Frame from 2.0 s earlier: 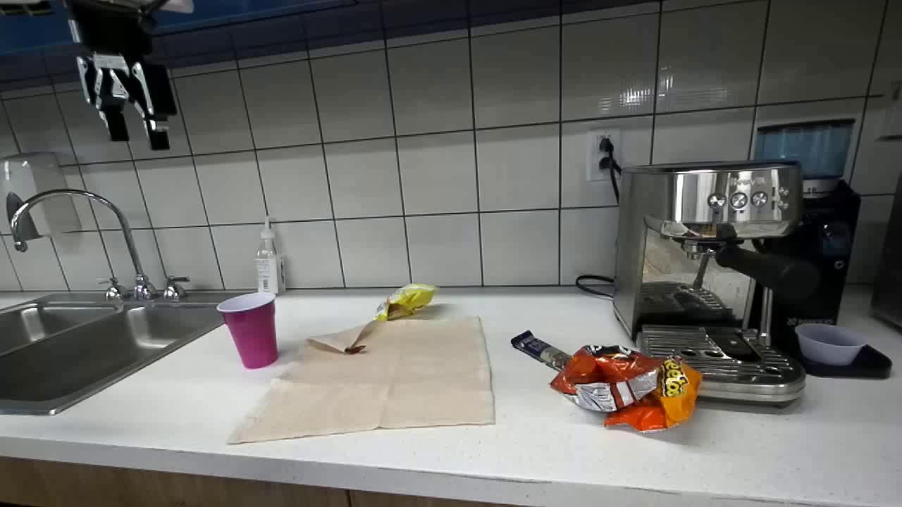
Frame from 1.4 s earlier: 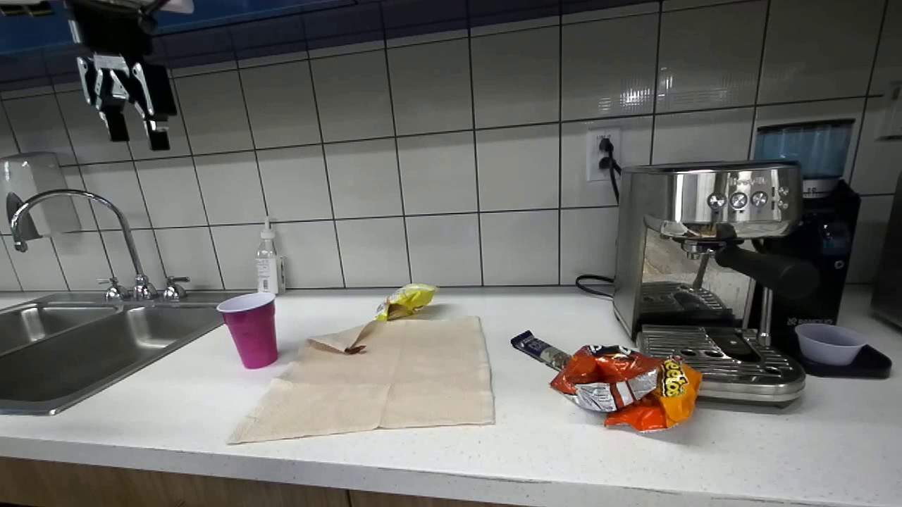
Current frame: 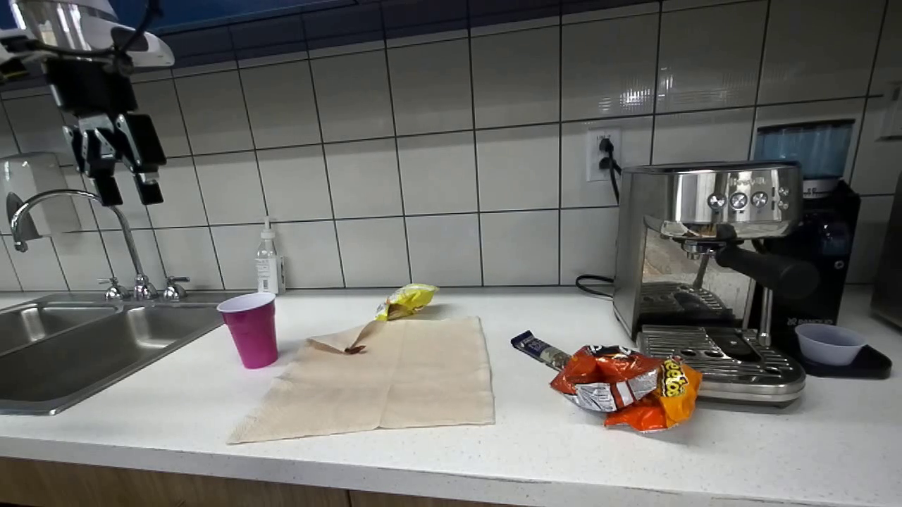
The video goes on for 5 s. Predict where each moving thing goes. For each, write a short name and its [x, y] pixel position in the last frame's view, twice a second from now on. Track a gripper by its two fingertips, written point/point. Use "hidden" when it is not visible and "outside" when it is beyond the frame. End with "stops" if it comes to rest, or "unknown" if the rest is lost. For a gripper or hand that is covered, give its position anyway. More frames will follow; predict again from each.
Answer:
gripper: [158, 201]/[117, 204] [176, 236]/[142, 239] [208, 266]/[182, 268] [244, 288]/[224, 289] [273, 307]/[251, 306] [286, 303]/[262, 303] [286, 303]/[262, 303] [298, 304]/[271, 302] [334, 319]/[300, 318] [350, 328]/[311, 330] [351, 329]/[311, 332]

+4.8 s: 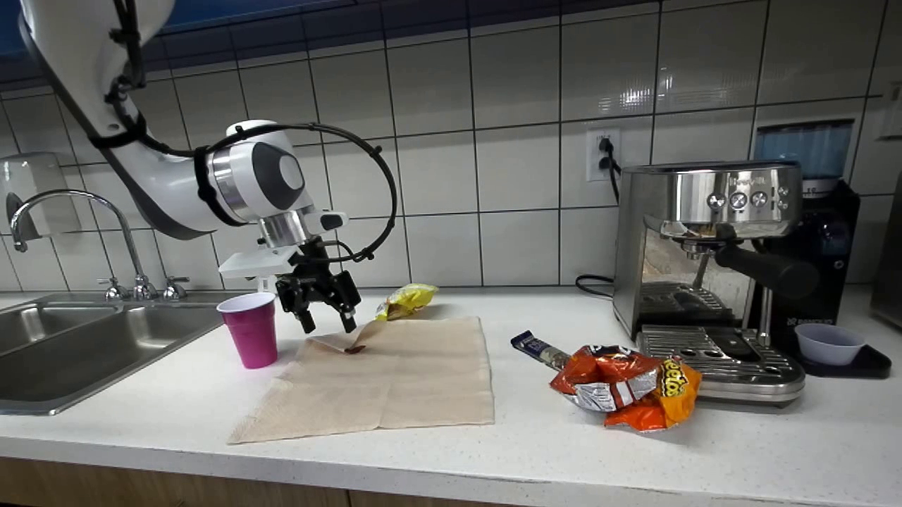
gripper: [351, 329]/[311, 332] [351, 329]/[311, 332] [350, 332]/[310, 335] [363, 322]/[323, 329] [362, 326]/[321, 334] [367, 324]/[326, 335] [363, 327]/[319, 340] [358, 331]/[314, 345] [356, 329]/[312, 345] [359, 327]/[316, 347] [366, 329]/[323, 352]

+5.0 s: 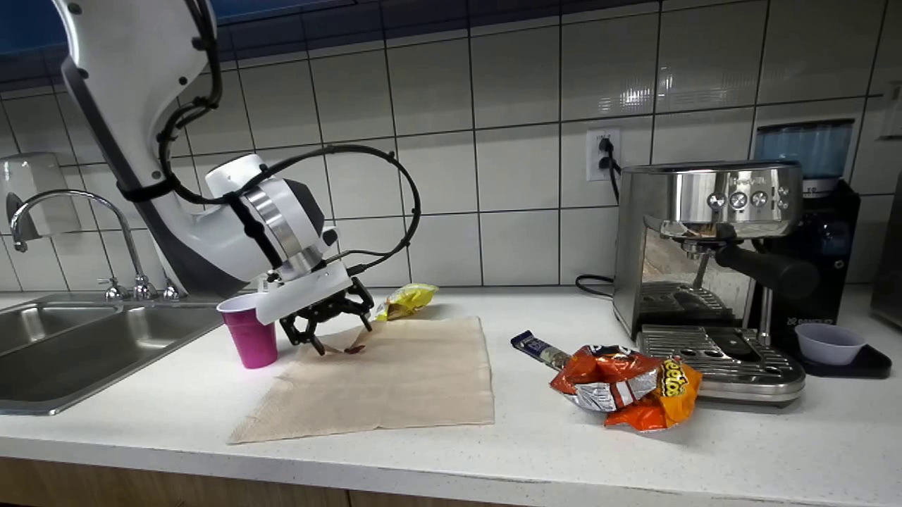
gripper: [366, 329]/[323, 352] [368, 330]/[325, 354] [366, 326]/[324, 350] [365, 326]/[324, 350] [365, 329]/[330, 349] [356, 339]/[346, 346] [356, 342]/[347, 347] [353, 345]/[351, 346] [349, 344]/[346, 345] stops

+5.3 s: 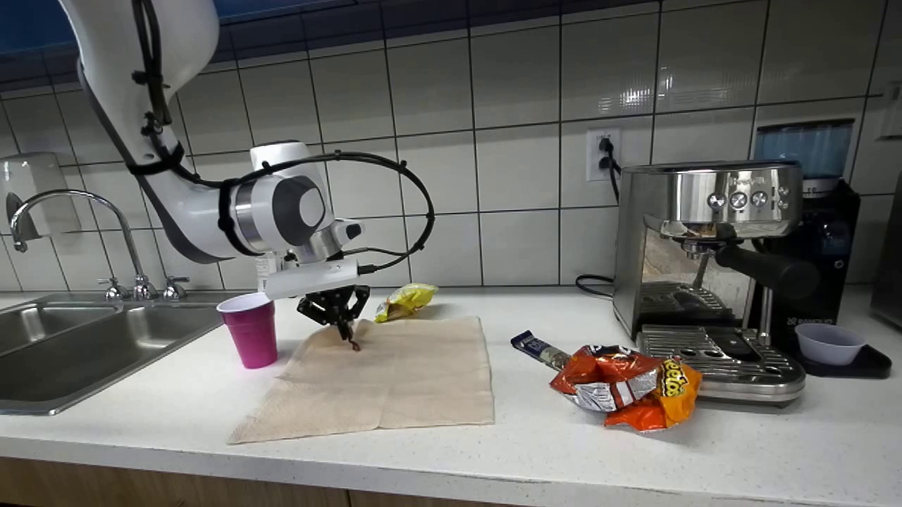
gripper: [349, 336]/[346, 337] [351, 325]/[349, 325] [358, 318]/[355, 319] [364, 328]/[361, 328] [379, 330]/[376, 331] [396, 323]/[393, 324] [409, 314]/[406, 315] [420, 307]/[417, 308] [429, 312]/[426, 313] [438, 311]/[435, 311] [446, 317]/[442, 317]

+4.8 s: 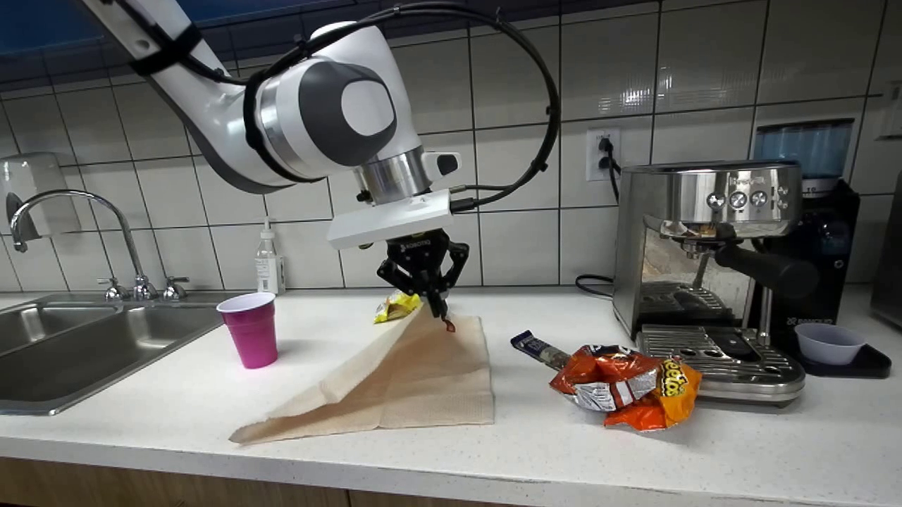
gripper: [443, 313]/[440, 314] [451, 323]/[448, 324] [458, 336]/[455, 337] [464, 355]/[460, 356] [470, 366]/[467, 368] [474, 384]/[471, 385] [478, 396]/[475, 397] [473, 409]/[470, 410] [483, 402]/[466, 406] [501, 356]/[451, 362] [507, 310]/[451, 315]

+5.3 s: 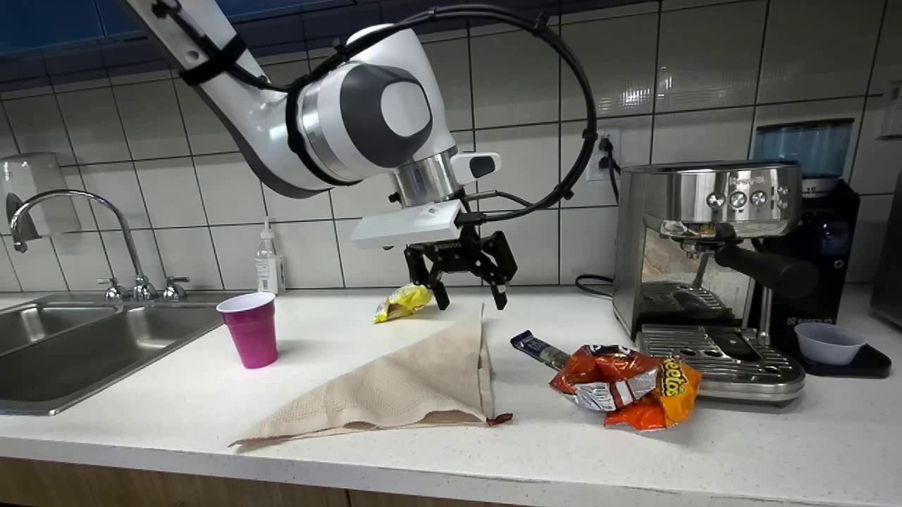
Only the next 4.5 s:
gripper: [502, 306]/[447, 309] [476, 308]/[426, 305] [472, 305]/[424, 302] [472, 305]/[424, 302] [471, 309]/[424, 306] [473, 307]/[430, 305] [487, 303]/[446, 302] [494, 307]/[455, 306] [496, 311]/[458, 310] [498, 311]/[469, 311]

